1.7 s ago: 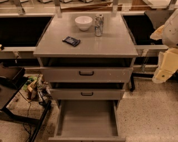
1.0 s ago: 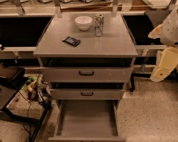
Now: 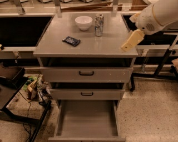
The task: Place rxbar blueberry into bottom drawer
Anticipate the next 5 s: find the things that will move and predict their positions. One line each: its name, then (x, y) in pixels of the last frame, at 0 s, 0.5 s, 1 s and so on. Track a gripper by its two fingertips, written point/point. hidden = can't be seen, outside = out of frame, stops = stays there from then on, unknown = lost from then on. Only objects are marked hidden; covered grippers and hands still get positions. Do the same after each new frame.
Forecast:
robot gripper with yellow fingers: (123, 50)/(130, 19) (115, 45)/(128, 16) (103, 45)/(116, 19) (88, 45)/(100, 22) (74, 45)/(85, 23) (62, 43)/(73, 23) (62, 42)/(71, 23) (64, 43)/(72, 25) (64, 45)/(72, 28) (65, 46)/(72, 31) (65, 46)/(71, 35)

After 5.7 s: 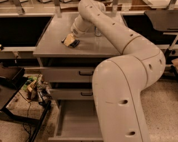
dark blue rxbar blueberry: (70, 42) (73, 39) (78, 30) (85, 35) (88, 57) (90, 88) (92, 105) (92, 109) (92, 112) (93, 115) (96, 117)
robot gripper with yellow fingers: (66, 45)/(69, 40) (70, 41)/(72, 38) (74, 32)/(76, 29) (81, 37)/(83, 33) (85, 59)/(86, 55) (87, 90)/(89, 85) (89, 107)/(91, 102) (89, 111)/(91, 106) (89, 113)/(91, 109) (90, 117)/(92, 112) (93, 119)/(95, 115)

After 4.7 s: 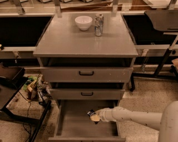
dark blue rxbar blueberry: (94, 117) (96, 117) (97, 117) (98, 116) (98, 117) (99, 118) stops
robot gripper with yellow fingers: (91, 118)/(93, 114) (94, 119)/(95, 115) (95, 118)/(96, 115) (95, 118)/(97, 114) (95, 117)/(97, 114) (95, 118)/(98, 113) (93, 120)/(101, 111) (92, 121)/(104, 109) (93, 120)/(106, 106) (94, 116)/(106, 102) (92, 109)/(106, 98)

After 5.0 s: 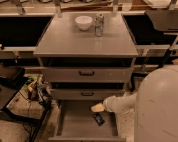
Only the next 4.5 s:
robot gripper with yellow fingers: (92, 109)/(106, 98) (93, 107)/(109, 97) (95, 106)/(110, 96) (100, 106)/(116, 95) (104, 101)/(121, 92) (118, 97)/(134, 91) (122, 97)/(138, 92) (133, 93)/(151, 89) (147, 83)/(167, 81) (155, 75)/(176, 75)

